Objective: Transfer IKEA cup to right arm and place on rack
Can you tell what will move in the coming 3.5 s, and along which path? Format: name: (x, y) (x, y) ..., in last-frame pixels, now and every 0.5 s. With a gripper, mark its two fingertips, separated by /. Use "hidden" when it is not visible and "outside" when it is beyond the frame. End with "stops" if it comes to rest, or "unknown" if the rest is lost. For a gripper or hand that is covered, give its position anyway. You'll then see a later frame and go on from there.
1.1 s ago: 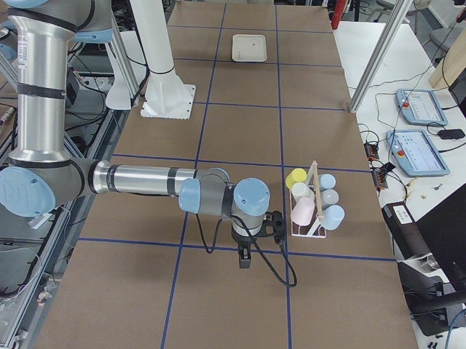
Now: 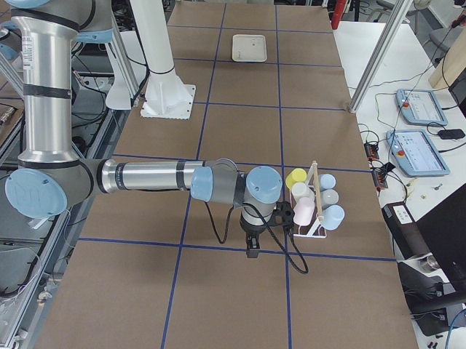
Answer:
robot's right gripper: (248, 226)/(250, 252) (247, 226)/(249, 252) (247, 225)/(249, 252) (248, 225)/(250, 252) (249, 224)/(251, 250) (250, 219)/(253, 245) (251, 217)/(254, 243) (251, 215)/(255, 241)

